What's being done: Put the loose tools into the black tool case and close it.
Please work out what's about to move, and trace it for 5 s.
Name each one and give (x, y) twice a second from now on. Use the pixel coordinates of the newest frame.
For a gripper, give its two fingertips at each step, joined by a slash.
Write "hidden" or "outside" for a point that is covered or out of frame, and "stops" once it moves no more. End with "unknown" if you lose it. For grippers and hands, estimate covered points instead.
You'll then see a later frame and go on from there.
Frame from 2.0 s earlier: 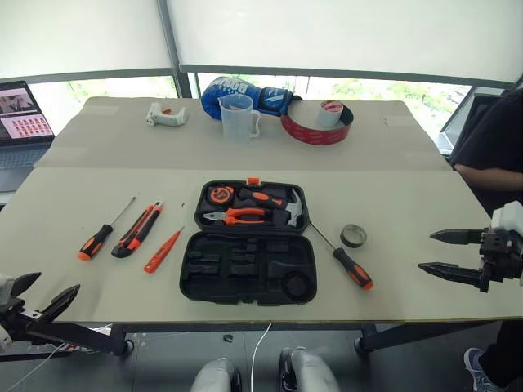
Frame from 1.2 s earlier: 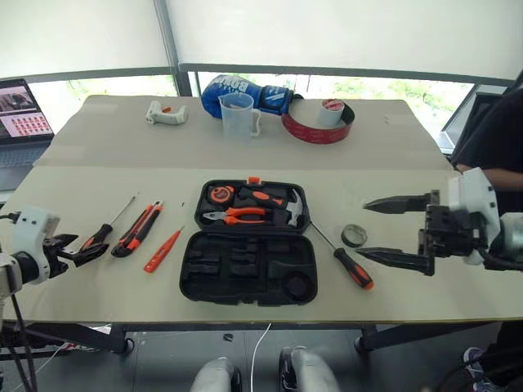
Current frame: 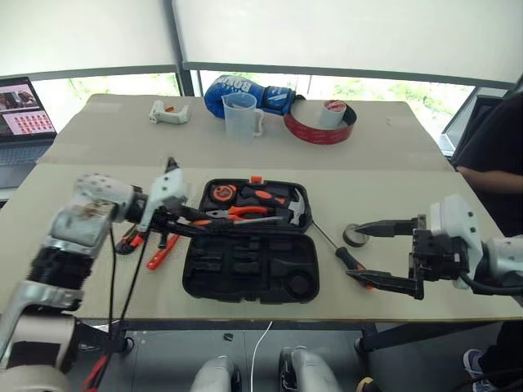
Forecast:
small black and orange screwdriver: (230, 221) (239, 235) stops
large black and orange screwdriver: (347, 257) (347, 257) (347, 257) (347, 257) (347, 257) (347, 257) (348, 257) (346, 244) (322, 231) (281, 242) (278, 249)
left gripper: (219, 220)/(215, 233) (227, 230)/(224, 242) (233, 220)/(230, 245) (243, 214)/(239, 247) (251, 229)/(249, 242) (248, 222)/(247, 238) (238, 207)/(236, 240) (224, 216)/(223, 253) (208, 221)/(205, 259) stops
right gripper: (353, 229)/(345, 272) (357, 235)/(344, 278) (357, 233)/(344, 275) (357, 233)/(343, 273) (357, 235)/(341, 274) (364, 245)/(345, 278) (375, 259)/(353, 274) (366, 251)/(352, 261) (342, 233)/(334, 247) (302, 238)/(296, 251) (299, 241)/(294, 258)

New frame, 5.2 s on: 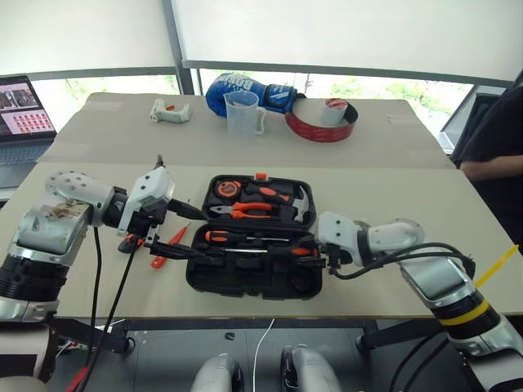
orange voltage tester pen: (166, 250) (166, 250) (166, 250) (166, 250) (166, 250) (166, 249) (168, 246) (189, 241) (224, 244) (229, 253) (229, 255)
left gripper: (208, 218)/(207, 256) (210, 216)/(207, 253) (210, 216)/(207, 254) (191, 224)/(193, 258) (119, 245)/(143, 267) (123, 238)/(148, 256) (160, 239)/(177, 251) (184, 236)/(188, 245) (215, 238)/(213, 250) (222, 246)/(219, 256) (225, 246)/(219, 265)
right gripper: (297, 243)/(293, 261) (281, 237)/(279, 255) (269, 237)/(268, 247) (269, 234)/(268, 245) (272, 200)/(267, 234) (278, 209)/(272, 251) (281, 214)/(273, 256) (289, 227)/(281, 271) (295, 239)/(287, 283) (299, 238)/(289, 281) (300, 235)/(288, 278)

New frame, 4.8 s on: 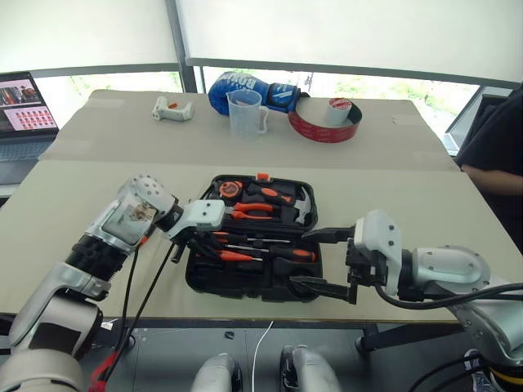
orange and black utility knife: (141, 229) (141, 229) (141, 229) (141, 229) (141, 229) (141, 229) (141, 229) (141, 229) (141, 229) (156, 220) (147, 224)
left gripper: (224, 249)/(221, 260) (226, 242)/(216, 272) (228, 242)/(226, 247) (237, 249)/(235, 254) (232, 254)/(230, 258) (227, 247)/(225, 252) (233, 243)/(231, 248) (232, 246)/(230, 251) (175, 218)/(188, 237) (96, 247)/(127, 261) (129, 224)/(153, 237)
right gripper: (301, 236)/(289, 278) (298, 234)/(287, 276) (299, 234)/(288, 276) (300, 236)/(288, 278) (299, 236)/(289, 278) (292, 229)/(284, 270) (293, 232)/(285, 274) (294, 233)/(287, 274) (286, 219)/(279, 261) (267, 224)/(267, 266) (271, 220)/(267, 264)

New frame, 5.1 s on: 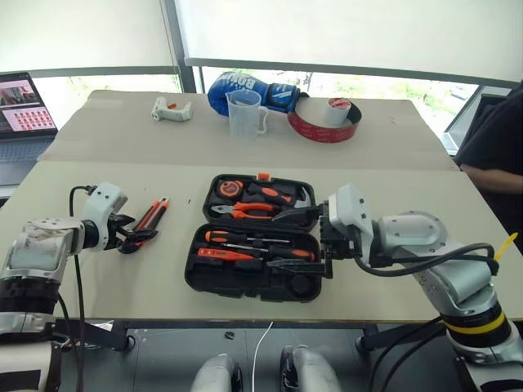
orange and black utility knife: (145, 225) (168, 209) (220, 248) (243, 271) (244, 275) stops
left gripper: (136, 219)/(159, 232) (162, 204)/(169, 220) (211, 240)/(205, 258) (233, 257)/(224, 278) (238, 254)/(221, 290) (237, 259)/(234, 263) (236, 261)/(232, 265) (234, 263)/(230, 267) (230, 249)/(226, 262) (226, 213)/(220, 251) (230, 219)/(225, 261)
right gripper: (271, 219)/(266, 264) (311, 225)/(303, 265) (322, 229)/(309, 268) (325, 233)/(309, 271) (324, 235)/(308, 273) (322, 235)/(307, 273) (322, 236)/(307, 274) (323, 236)/(307, 274) (341, 237)/(324, 273) (374, 235)/(356, 263) (353, 236)/(340, 257)

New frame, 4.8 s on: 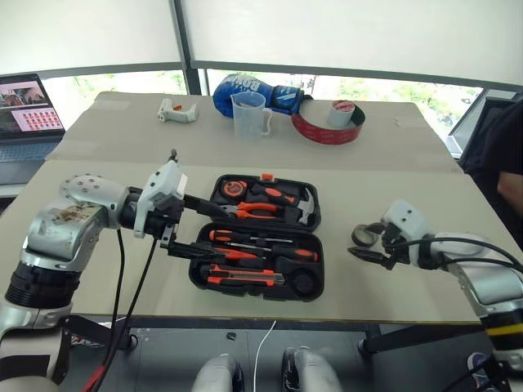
small black and orange screwdriver: (242, 238) (242, 238) (242, 238) (242, 238) (242, 238) (256, 247) (258, 248) (250, 256) stops
large black and orange screwdriver: (275, 252) (275, 252) (275, 252) (275, 252) (275, 252) (292, 255) (293, 256) (287, 268) (286, 271) stops
orange voltage tester pen: (228, 254) (228, 254) (228, 254) (228, 254) (228, 254) (246, 266) (249, 269) (238, 275) (236, 278) stops
orange and black utility knife: (243, 276) (243, 276) (243, 276) (243, 276) (243, 276) (262, 288) (266, 290) (253, 298) (250, 303) stops
small black tape roll: (365, 236) (342, 253) (318, 270) (304, 281) (304, 281) (326, 283) (329, 282) (320, 299) (318, 304) stops
black tool case: (257, 238) (257, 238) (257, 238) (257, 238) (257, 238) (274, 244) (277, 245) (268, 253) (267, 257) stops
left gripper: (230, 215)/(226, 256) (231, 225)/(225, 267) (233, 236)/(224, 278) (230, 237)/(217, 280) (192, 235)/(189, 246) (207, 256)/(206, 261) (211, 263)/(210, 268) (201, 269)/(200, 275) (182, 231)/(191, 241) (201, 202)/(218, 210) (211, 210)/(223, 218)
right gripper: (364, 228)/(347, 249) (338, 248)/(329, 269) (311, 269)/(311, 289) (298, 274)/(302, 299) (327, 244)/(328, 252) (316, 250)/(317, 254) (338, 238)/(339, 242) (336, 262)/(337, 267) (353, 241)/(345, 255) (338, 208)/(320, 224) (328, 213)/(314, 223)

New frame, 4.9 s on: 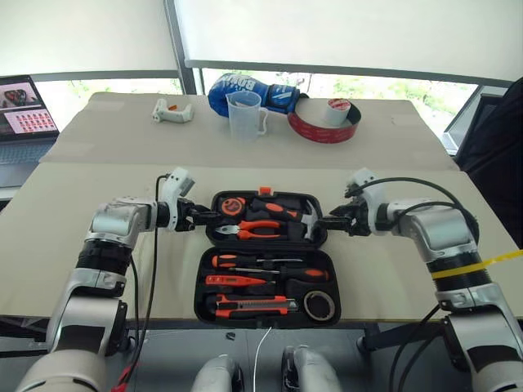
small black and orange screwdriver: (248, 260) (248, 260) (247, 243) (246, 226) hidden hidden hidden hidden hidden hidden hidden
large black and orange screwdriver: (286, 272) (286, 272) (283, 254) (279, 237) hidden hidden hidden hidden hidden hidden hidden
orange voltage tester pen: (236, 279) (236, 279) (235, 260) (234, 241) hidden hidden hidden hidden hidden hidden hidden
orange and black utility knife: (251, 304) (251, 304) (248, 282) (245, 261) hidden hidden hidden hidden hidden hidden hidden
small black tape roll: (319, 305) (319, 305) (312, 284) (304, 264) hidden hidden hidden hidden hidden hidden hidden
black tool case: (267, 258) (267, 258) (264, 247) (261, 236) (265, 236) (274, 233) (281, 228) stops
left gripper: (212, 210)/(225, 218) (210, 211)/(215, 216) (199, 207)/(205, 213) (189, 203)/(195, 210) (172, 211)/(183, 221) (201, 211)/(205, 217) (227, 230)/(226, 234) (263, 216)/(262, 220) (274, 215)/(273, 220) (272, 220)/(270, 225) (273, 220)/(272, 225)
right gripper: (329, 212)/(313, 223) (322, 216)/(317, 222) (327, 214)/(321, 220) (333, 211)/(325, 219) (345, 219)/(334, 233) (321, 243)/(317, 251) (317, 246)/(318, 250) (318, 247)/(319, 251) (311, 251)/(312, 254) (304, 255)/(305, 259) (303, 242)/(304, 246)

